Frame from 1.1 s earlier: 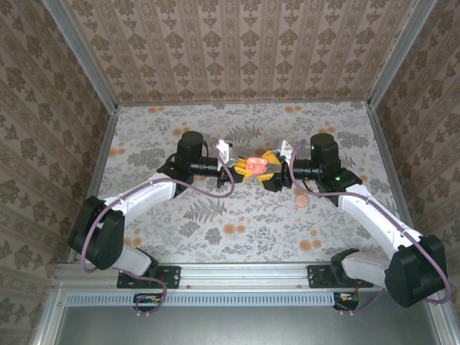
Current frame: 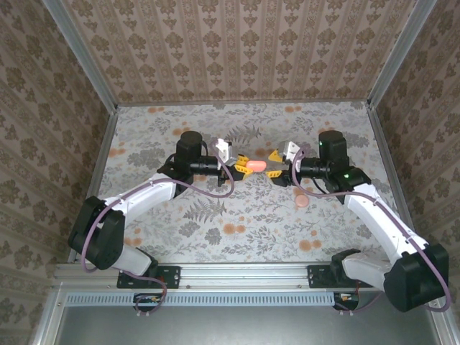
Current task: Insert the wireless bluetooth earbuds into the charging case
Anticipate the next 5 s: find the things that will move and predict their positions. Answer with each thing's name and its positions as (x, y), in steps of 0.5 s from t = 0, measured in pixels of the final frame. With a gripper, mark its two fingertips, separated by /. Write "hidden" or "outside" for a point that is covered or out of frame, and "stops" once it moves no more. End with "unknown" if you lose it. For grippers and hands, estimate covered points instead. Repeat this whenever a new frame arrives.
pink earbud charging case: (256, 166) (256, 165) (255, 165) (255, 166) (261, 176) (265, 193) (270, 202) (273, 203) stops
robot's left gripper: (252, 167)/(252, 171) (252, 166)/(252, 170) (252, 165)/(252, 170) (248, 156)/(250, 174) (225, 148)/(235, 162) (198, 149)/(214, 156) (195, 150)/(211, 155) (190, 151)/(206, 155) (188, 151)/(204, 155) (161, 144)/(181, 146) (134, 148)/(161, 148)
robot's right gripper: (265, 173)/(269, 159) (258, 172)/(259, 161) (258, 169)/(258, 164) (258, 171)/(259, 166) (264, 180)/(265, 176) (267, 197)/(270, 196) (272, 207)/(275, 207) (276, 207)/(281, 208) (280, 207)/(288, 207) (277, 179)/(288, 178) (294, 171)/(319, 169)

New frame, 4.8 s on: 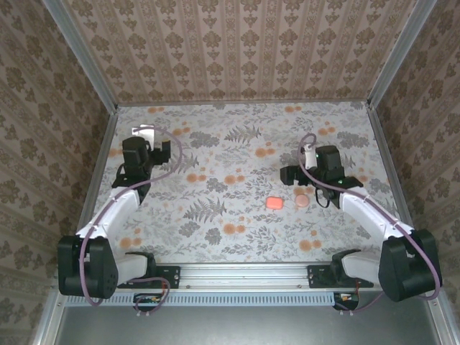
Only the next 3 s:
robot's left gripper: (136, 141)/(163, 142) (135, 158)/(161, 159) (140, 164)/(166, 165) (134, 163)/(160, 161) stops
robot's right gripper: (283, 171)/(306, 167) (306, 169)/(332, 168) (312, 166)/(338, 165) (308, 166)/(334, 164) (301, 163)/(326, 159) stops

